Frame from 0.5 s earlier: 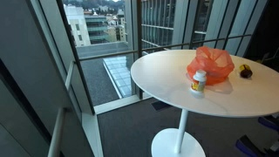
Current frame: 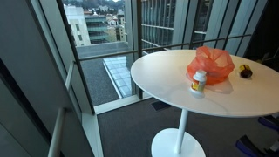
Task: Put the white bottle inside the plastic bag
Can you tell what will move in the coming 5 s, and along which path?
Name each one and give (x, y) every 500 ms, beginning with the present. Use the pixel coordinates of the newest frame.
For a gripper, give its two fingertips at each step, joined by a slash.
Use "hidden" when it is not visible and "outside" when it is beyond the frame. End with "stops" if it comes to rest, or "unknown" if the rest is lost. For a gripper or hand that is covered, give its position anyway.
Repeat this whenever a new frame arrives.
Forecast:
white bottle with yellow label: (199, 82) (199, 82) (199, 82) (199, 82) (199, 82) (199, 82) (199, 82) (198, 82) (198, 82) (198, 74) (200, 64)
gripper: outside outside (227, 21)/(211, 21) (221, 38)/(205, 40) (220, 48)/(204, 51) (220, 49)/(204, 52) (215, 61)/(200, 64) (210, 70)/(195, 73) (206, 75)/(196, 77) (202, 74)/(195, 76) (205, 60)/(198, 62)

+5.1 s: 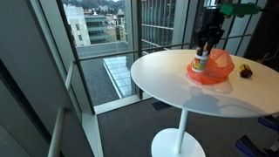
white bottle with yellow label: (200, 61) (207, 47) (214, 42) (218, 50) (222, 59) (224, 68) (220, 70) (216, 71) (215, 72) stops
gripper: (207, 55)/(200, 56) (215, 35)/(207, 35) (222, 33)/(214, 33) (225, 43)/(217, 43) (228, 52)/(220, 53) (231, 61)/(223, 63) (225, 64)/(218, 66) (221, 64)/(213, 65) (220, 68)/(213, 69) (225, 63)/(210, 65) (234, 53)/(218, 55)

